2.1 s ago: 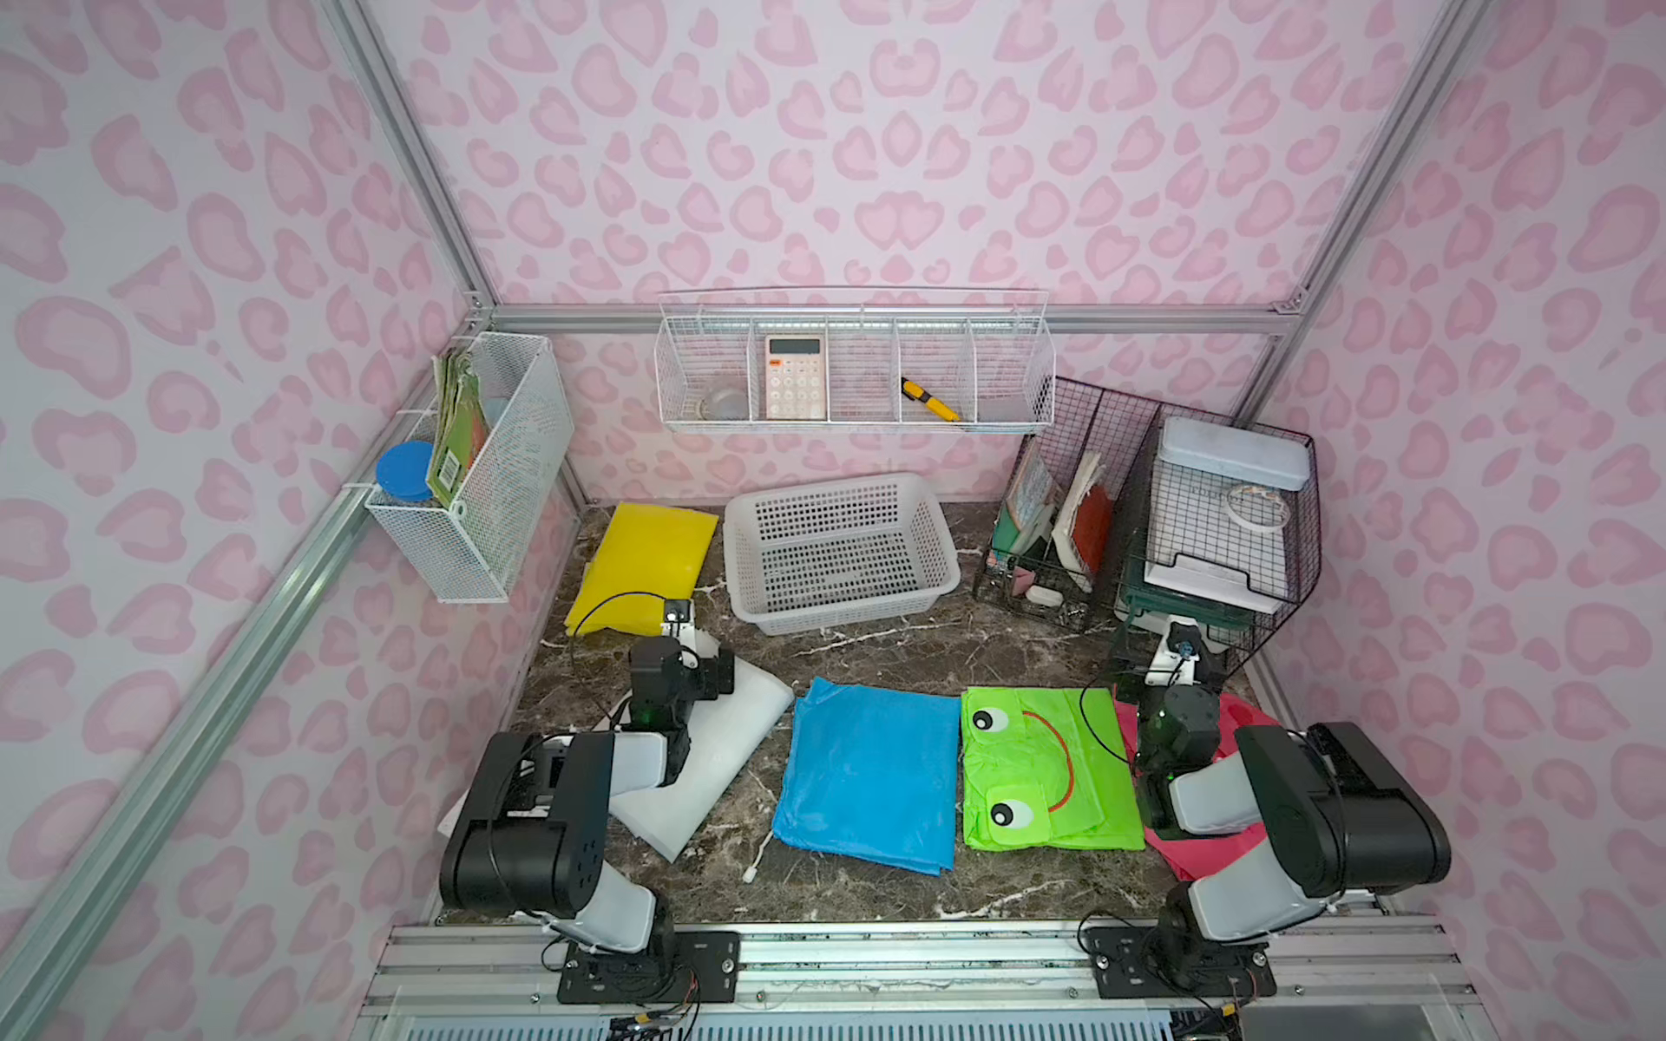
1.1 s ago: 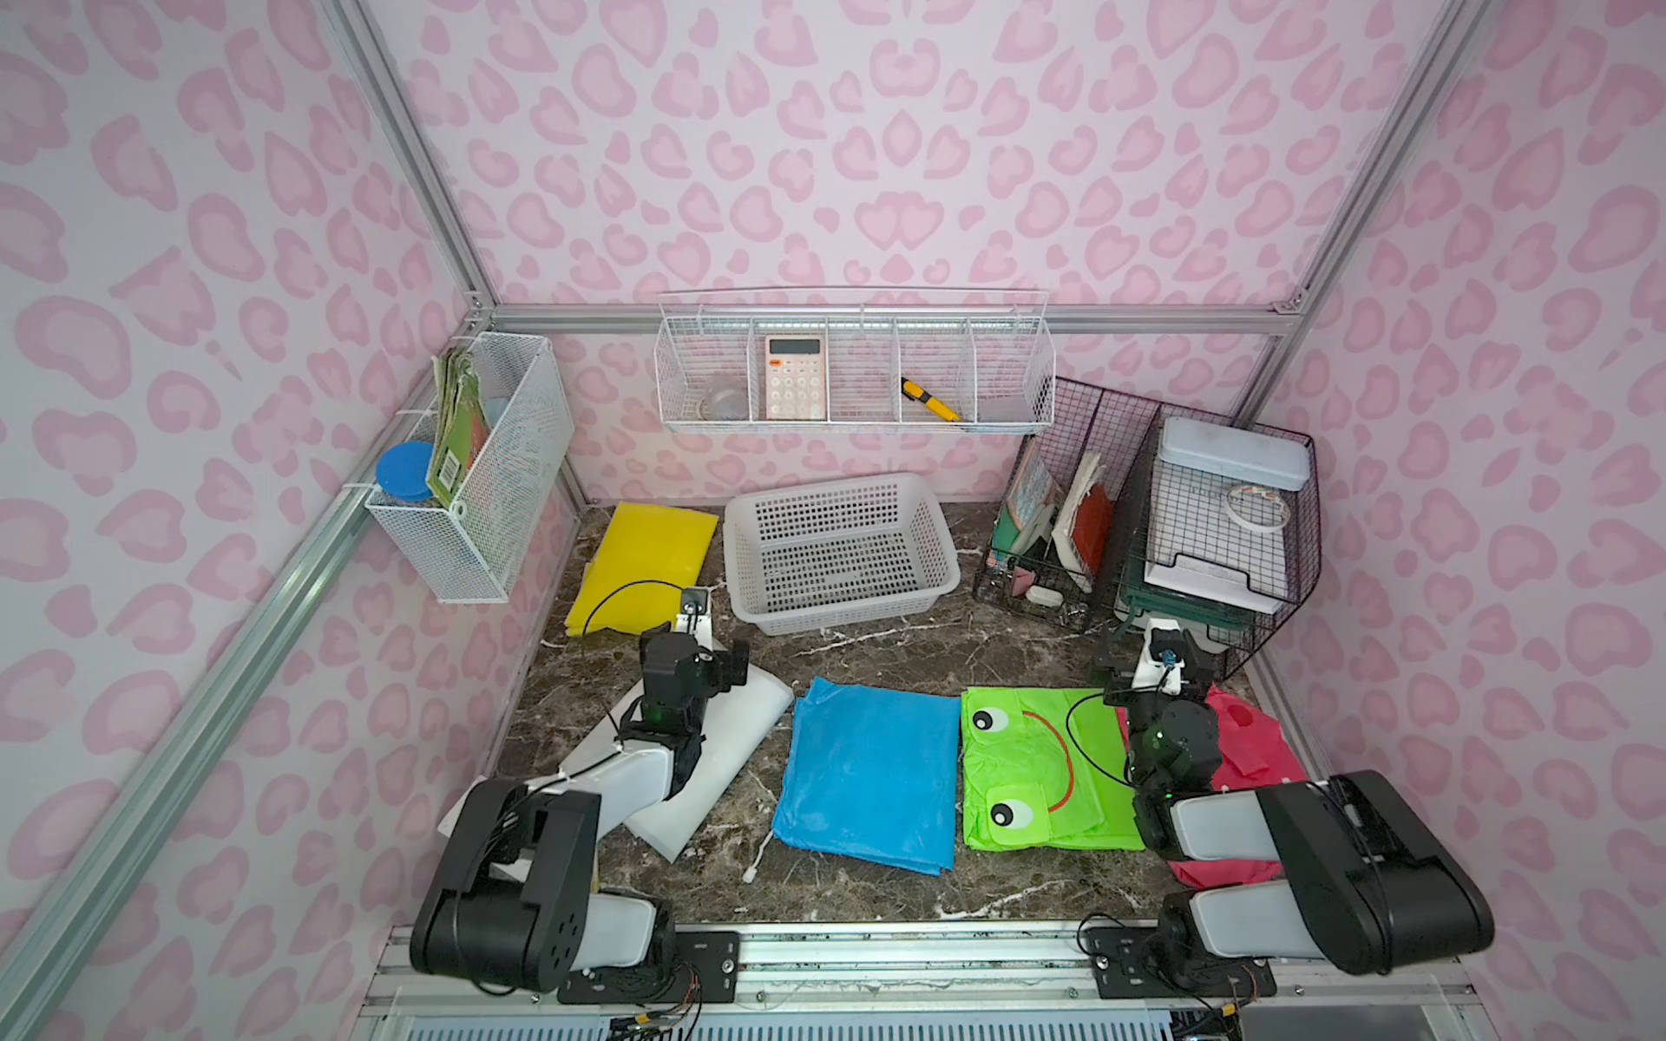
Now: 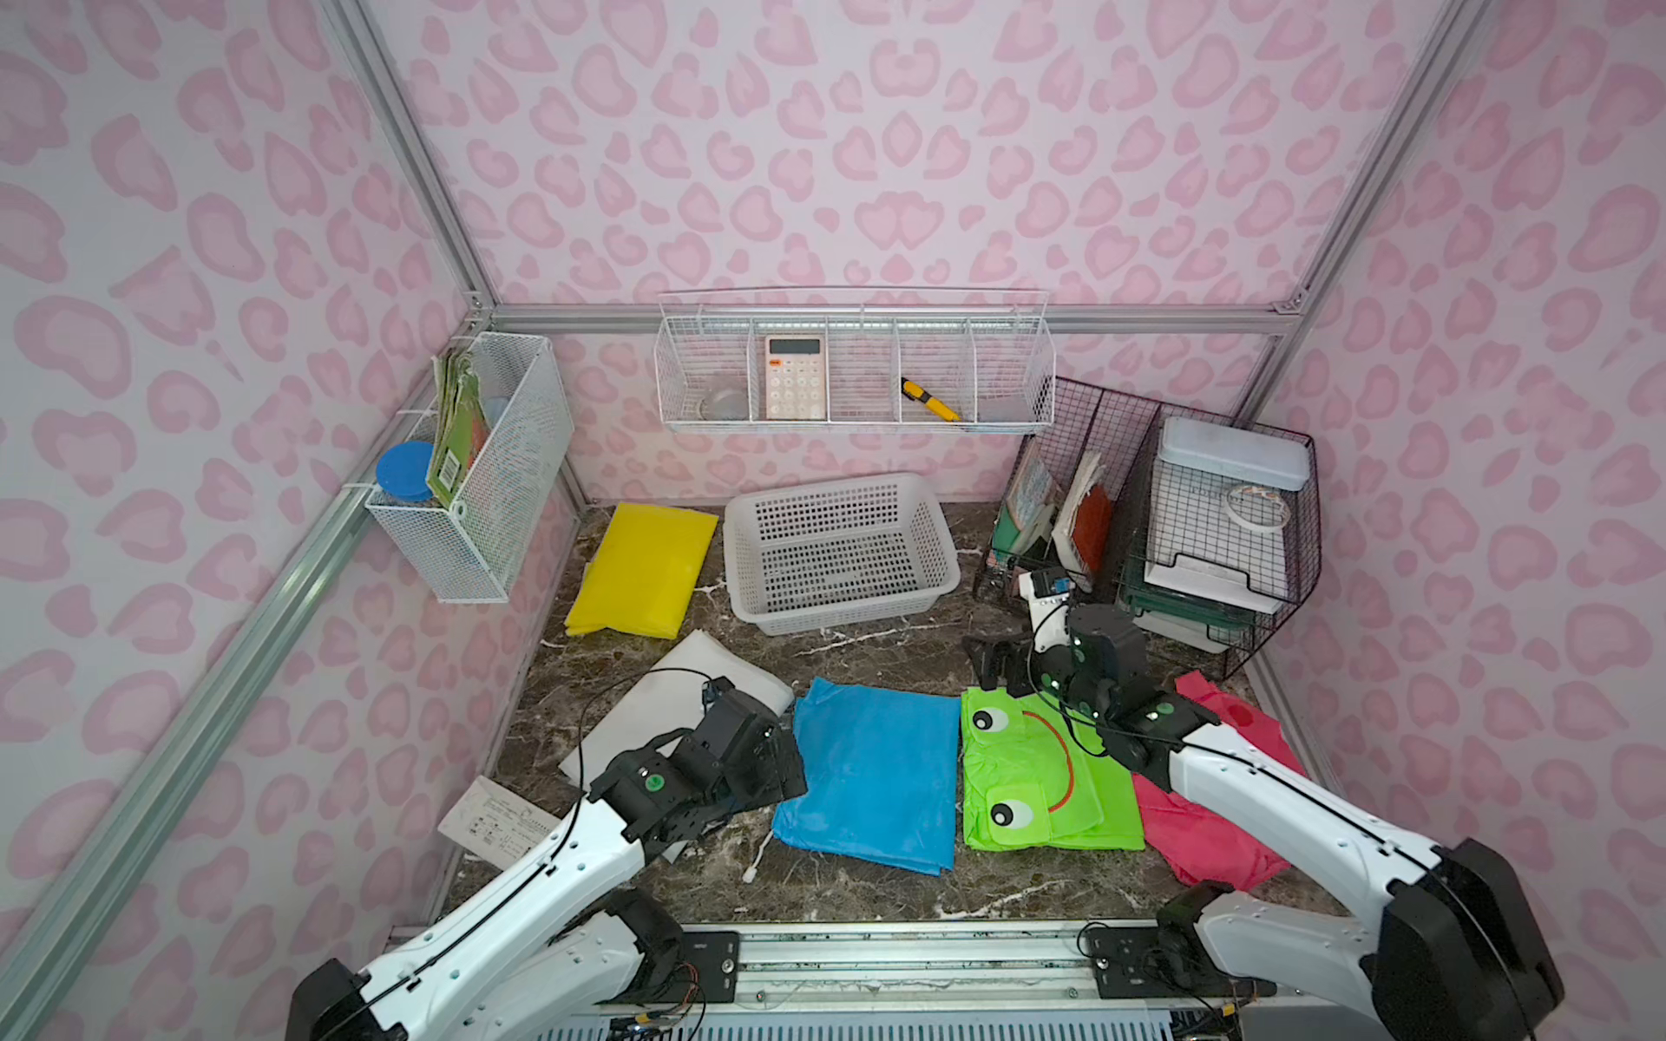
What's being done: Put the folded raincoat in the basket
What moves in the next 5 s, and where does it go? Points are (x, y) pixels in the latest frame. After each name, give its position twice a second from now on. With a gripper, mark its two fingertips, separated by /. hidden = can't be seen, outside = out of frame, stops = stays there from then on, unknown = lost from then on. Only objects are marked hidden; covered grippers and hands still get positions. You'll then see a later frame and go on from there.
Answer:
blue folded raincoat: (869, 773) (869, 774) (867, 780) (854, 789) (854, 791) (859, 792) (872, 797) (871, 798) (879, 741) (866, 627) (840, 551)
robot's left gripper: (735, 783)/(801, 763) (797, 826)/(863, 817) (783, 827)/(845, 814) (754, 790)/(816, 775) (736, 818)/(799, 796) (771, 830)/(820, 806) (773, 821)/(803, 806) (782, 807)/(790, 804) (811, 736)/(813, 735) (802, 613)/(805, 612) (778, 530)/(780, 529)
robot's right gripper: (966, 639)/(1022, 626) (882, 699)/(928, 679) (877, 732)/(919, 713) (877, 770)/(919, 749) (874, 711)/(915, 692) (874, 725)/(910, 705) (894, 752)/(915, 740) (898, 759)/(906, 755) (910, 707)/(912, 706) (906, 589)/(908, 588) (881, 520)/(883, 519)

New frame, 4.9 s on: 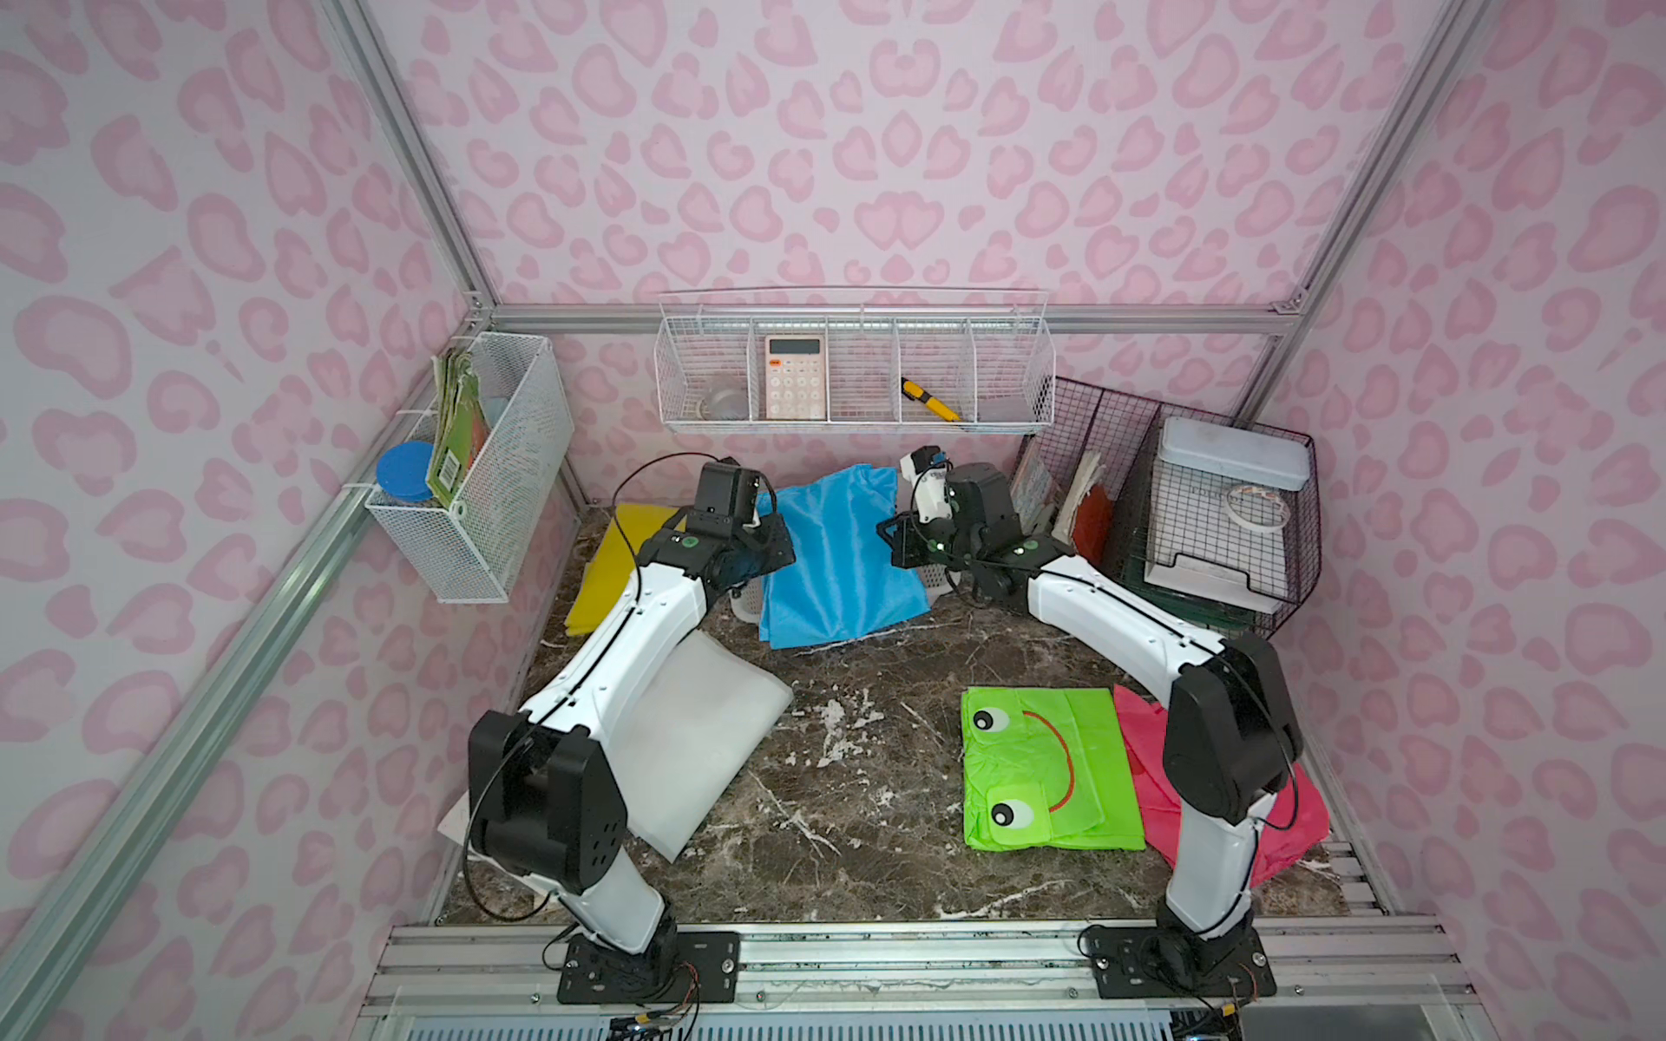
white folded raincoat: (679, 742) (679, 742) (679, 742) (679, 742) (679, 742) (679, 742) (679, 742) (730, 742) (780, 756) (784, 757) (801, 759)
robot's left gripper: (777, 544)/(779, 543) (788, 516)/(790, 516) (794, 545)/(796, 544) (783, 550)/(804, 544) (756, 531)/(800, 517) (699, 668)/(754, 646) (689, 719)/(749, 695) (751, 722)/(811, 713) (787, 732)/(851, 736) (698, 775)/(766, 760) (693, 797)/(755, 773)
robot's right gripper: (881, 527)/(883, 526) (878, 514)/(880, 514) (884, 540)/(885, 540) (870, 544)/(896, 541) (877, 526)/(913, 521) (883, 619)/(928, 603) (893, 687)/(941, 661) (933, 674)/(988, 658) (941, 669)/(995, 658) (858, 675)/(903, 654) (844, 722)/(884, 696)

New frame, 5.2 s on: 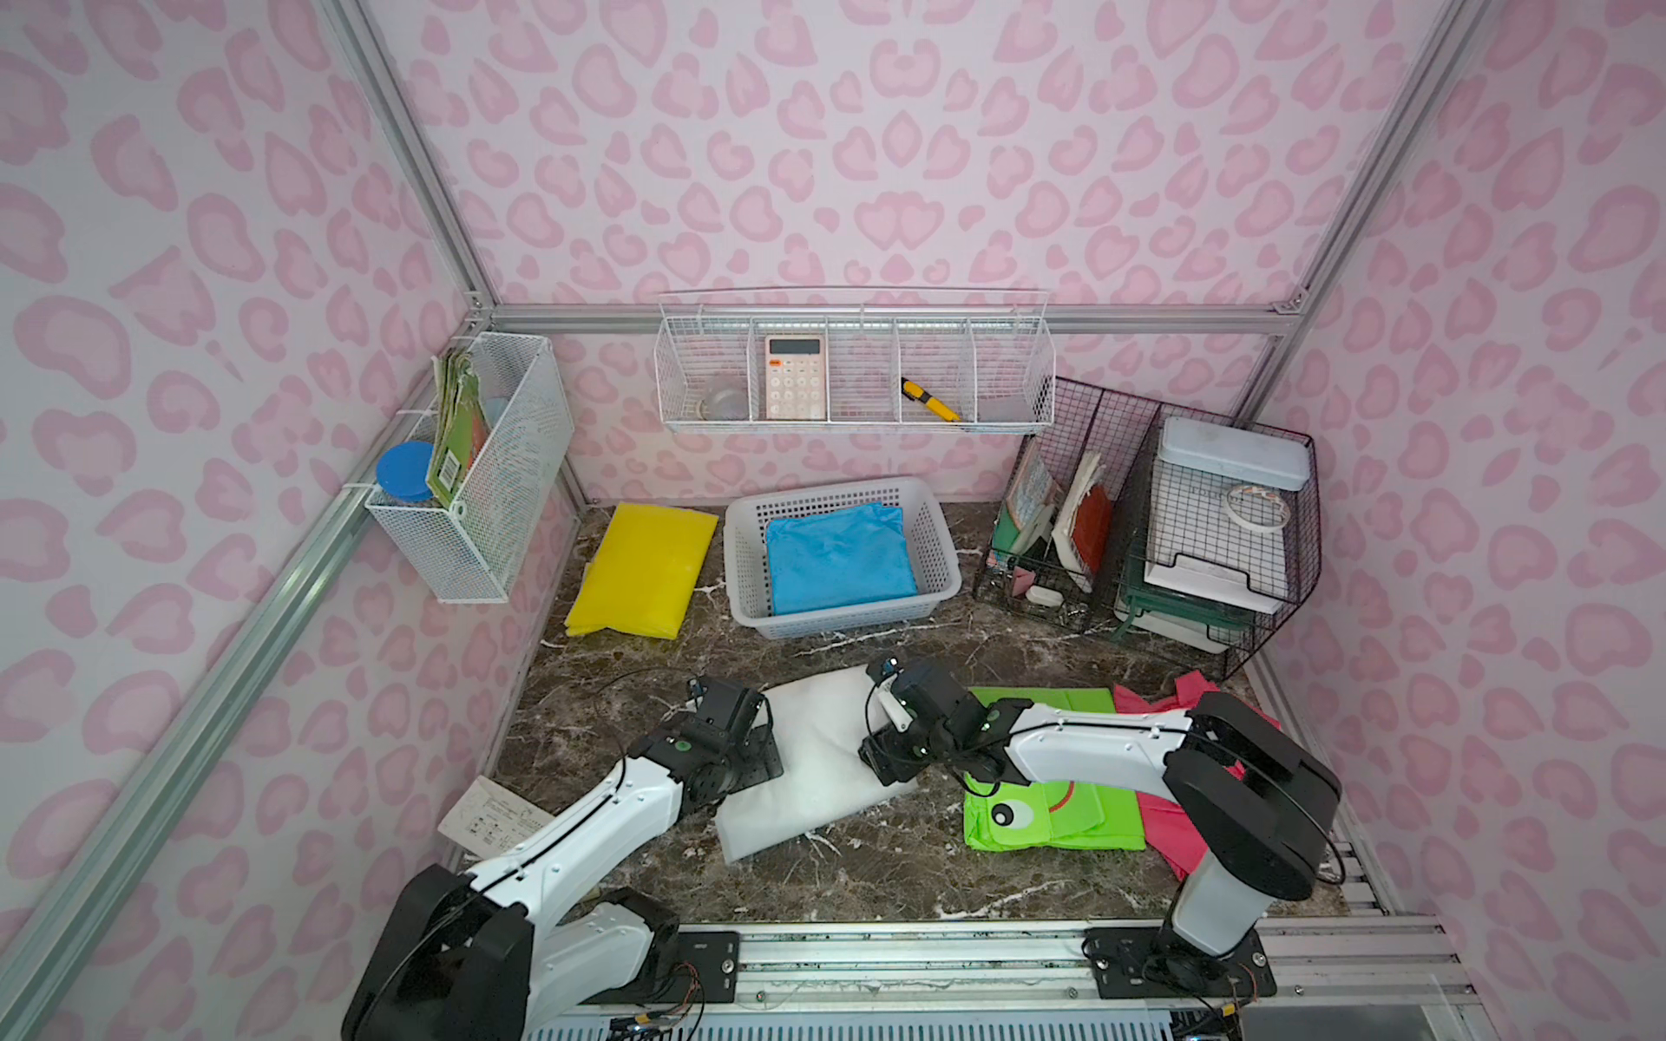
white folded raincoat: (810, 760) (817, 744) (817, 744) (818, 744) (824, 743) (829, 728) (834, 663) (842, 577) (843, 538) (843, 547) (843, 555)
robot's left gripper: (709, 776)/(768, 754) (711, 735)/(774, 719) (710, 755)/(765, 738) (730, 756)/(768, 742) (750, 749)/(754, 748) (755, 742)/(758, 741) (756, 675)/(760, 674) (776, 574)/(779, 573) (775, 542)/(778, 541) (780, 555)/(783, 554) (780, 566)/(786, 565)
robot's right gripper: (861, 755)/(900, 727) (871, 734)/(920, 710) (885, 737)/(930, 728) (883, 740)/(910, 735) (897, 733)/(899, 732) (902, 719)/(903, 719) (912, 654)/(913, 653) (914, 547)/(915, 547) (891, 522)/(892, 521) (883, 536)/(884, 536) (884, 547)/(887, 546)

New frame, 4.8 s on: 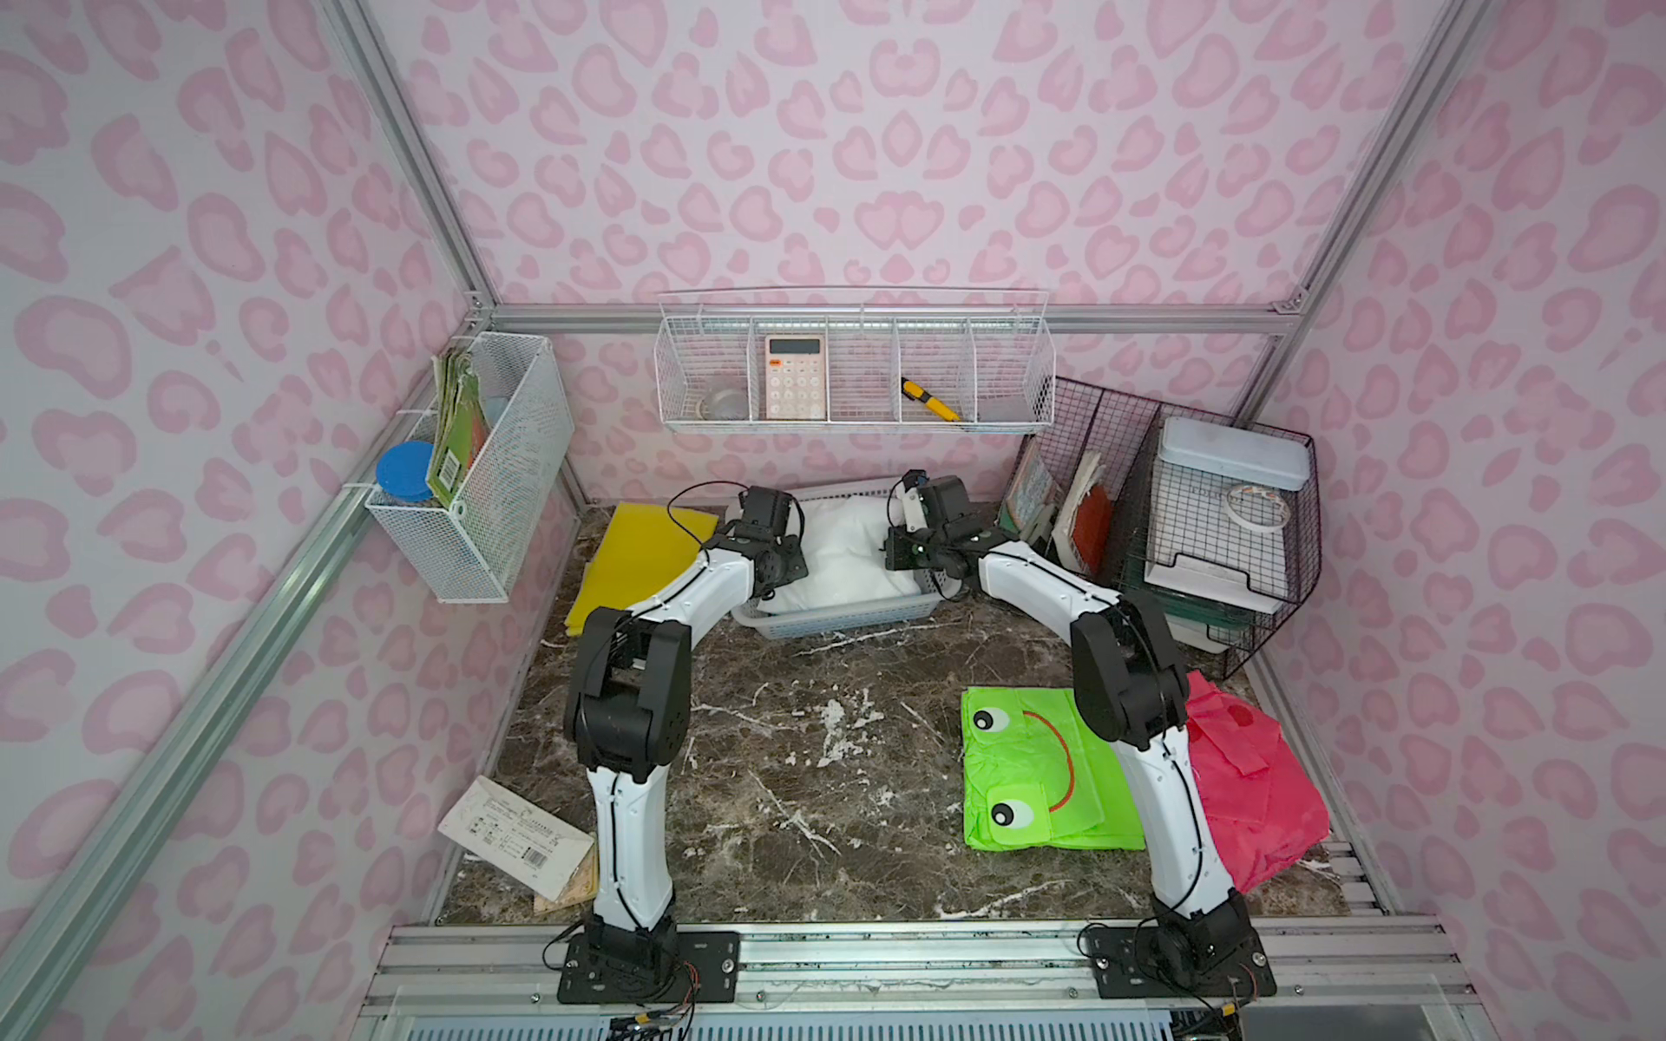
robot's left gripper: (782, 565)/(785, 565) (770, 566)/(793, 558) (765, 546)/(801, 532) (800, 563)/(833, 550) (791, 556)/(825, 542) (680, 557)/(728, 536) (635, 585)/(679, 559) (651, 580)/(695, 555) (664, 580)/(707, 559) (663, 583)/(706, 562) (678, 614)/(714, 585)
robot's right gripper: (884, 544)/(885, 544) (875, 540)/(899, 539) (871, 519)/(907, 517) (849, 542)/(881, 541) (855, 533)/(888, 533) (895, 537)/(935, 533) (892, 605)/(932, 593) (907, 638)/(947, 622) (911, 645)/(950, 629) (921, 646)/(961, 631) (936, 651)/(975, 637)

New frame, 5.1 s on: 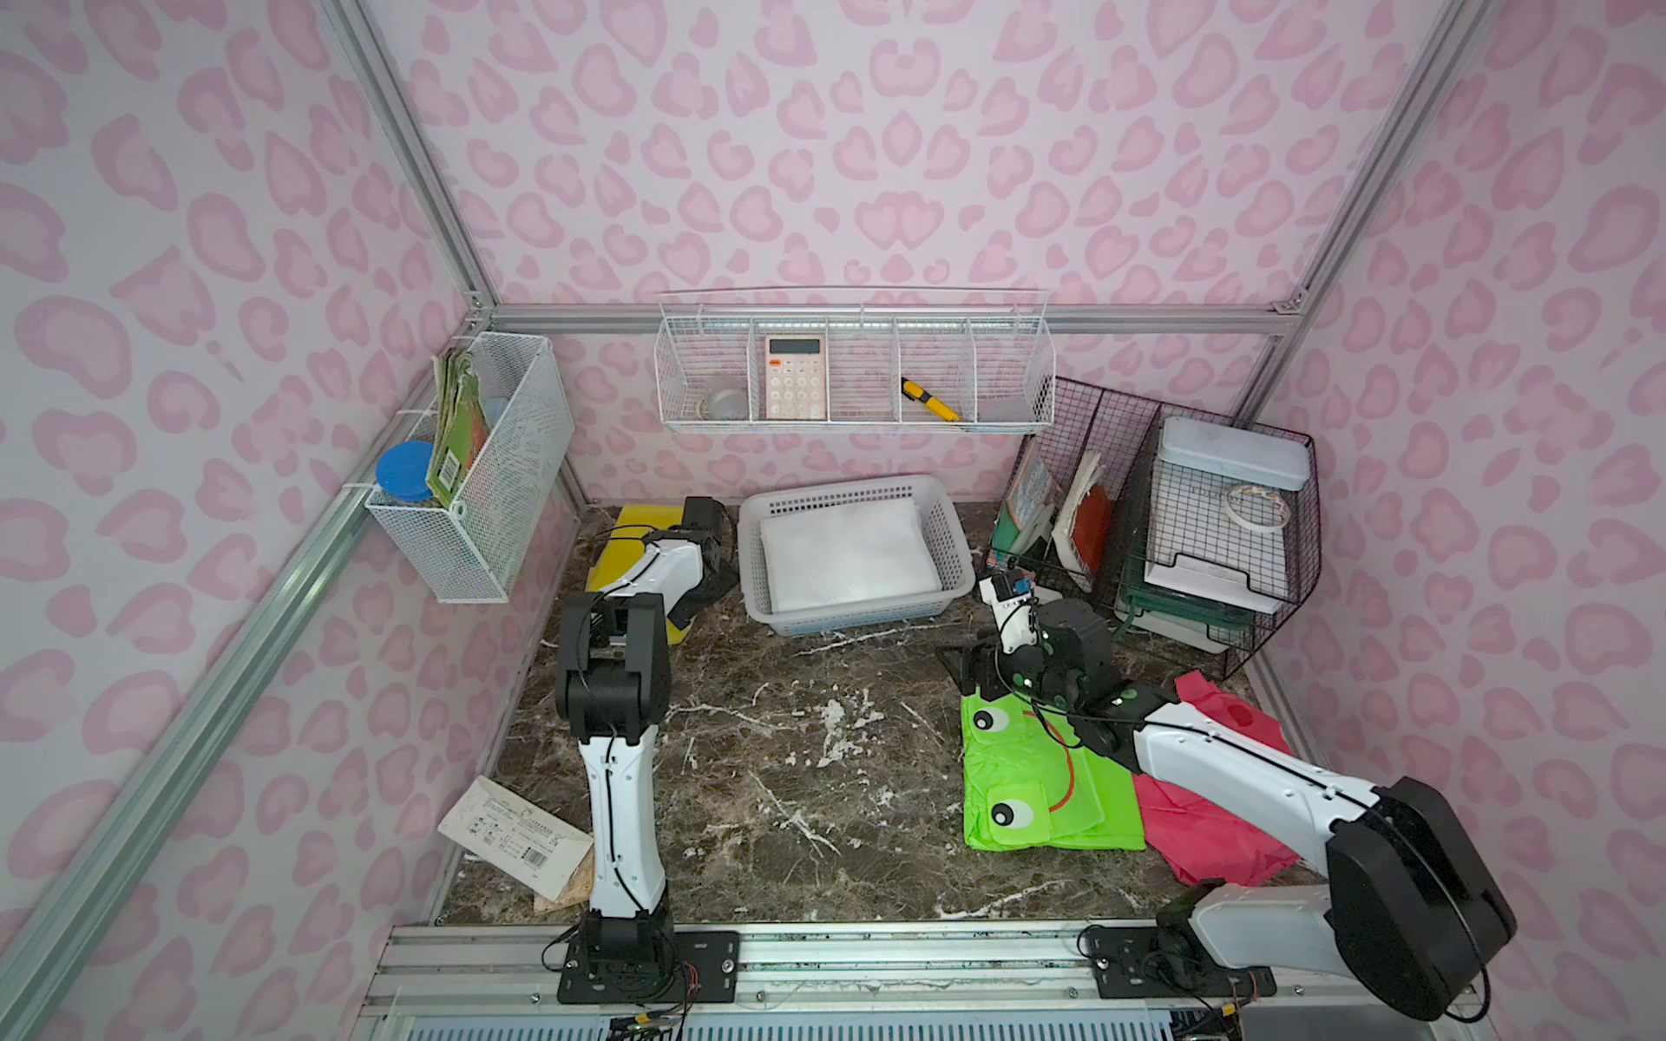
yellow folded raincoat: (646, 573) (664, 599) (672, 648) (678, 713) (684, 725) (705, 732) (759, 748) (817, 757) stops
robot's left gripper: (683, 619)/(718, 589) (695, 657)/(731, 624) (699, 714)/(739, 679) (699, 786)/(748, 752) (699, 722)/(753, 695) (719, 703)/(769, 683) (783, 740)/(838, 735) (807, 731)/(866, 733) (693, 810)/(751, 784) (711, 800)/(752, 780) (718, 765)/(760, 747)
robot's right gripper: (937, 650)/(977, 636) (938, 649)/(977, 635) (941, 646)/(980, 632) (933, 642)/(971, 628) (909, 650)/(948, 634) (923, 660)/(964, 643) (931, 652)/(975, 638) (931, 665)/(974, 654) (868, 699)/(906, 682) (867, 730)/(899, 714) (891, 733)/(925, 721)

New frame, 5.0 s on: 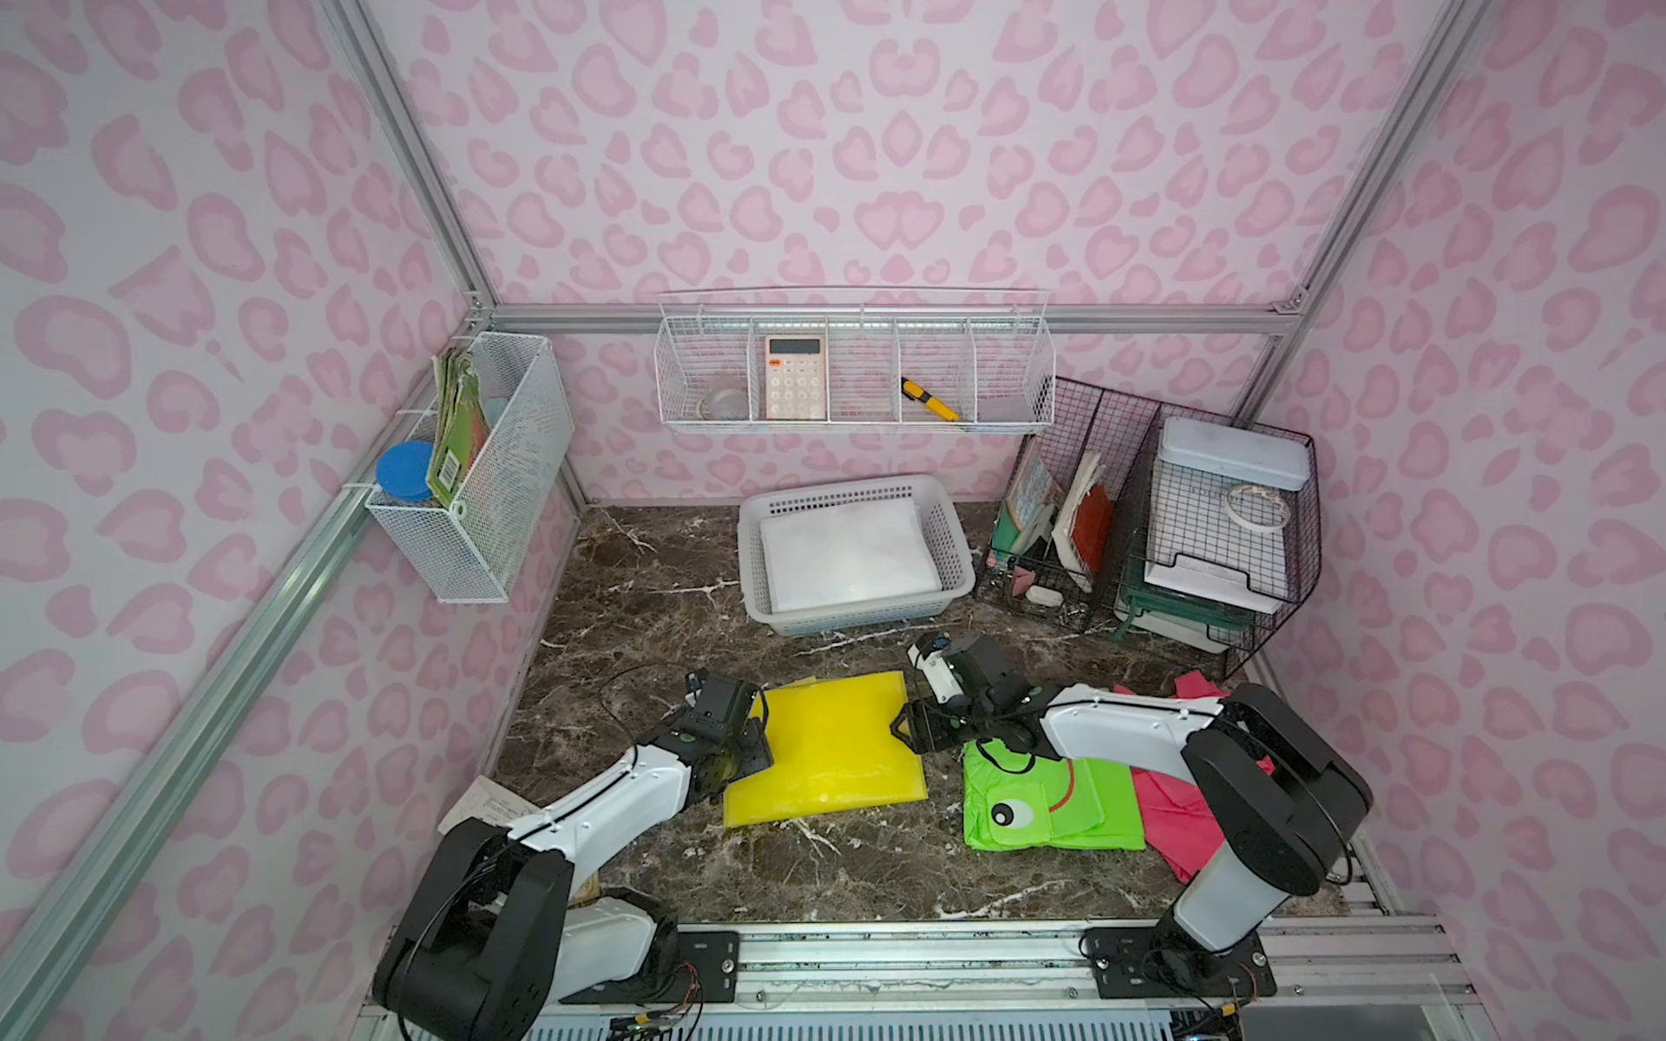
yellow folded raincoat: (825, 747) (823, 747) (833, 689) (846, 596) (854, 526) (851, 541) stops
green frog raincoat: (1049, 768) (1049, 768) (1049, 768) (1049, 768) (1049, 768) (1049, 768) (1049, 768) (1049, 768) (1049, 768) (1034, 769) (960, 774)
robot's left gripper: (718, 764)/(760, 747) (733, 756)/(755, 747) (760, 742)/(763, 741) (777, 610)/(780, 609) (791, 533)/(793, 532) (793, 547)/(796, 546) (775, 543)/(806, 530) (725, 566)/(781, 541) (715, 709)/(772, 685) (735, 768)/(794, 751) (753, 776)/(812, 761)
robot's right gripper: (891, 730)/(925, 719) (882, 732)/(897, 727) (889, 699)/(890, 699) (907, 567)/(908, 566) (909, 506)/(910, 506) (900, 526)/(901, 526) (891, 522)/(916, 522) (915, 516)/(962, 515) (972, 644)/(1023, 642) (980, 740)/(1030, 744) (881, 743)/(922, 742)

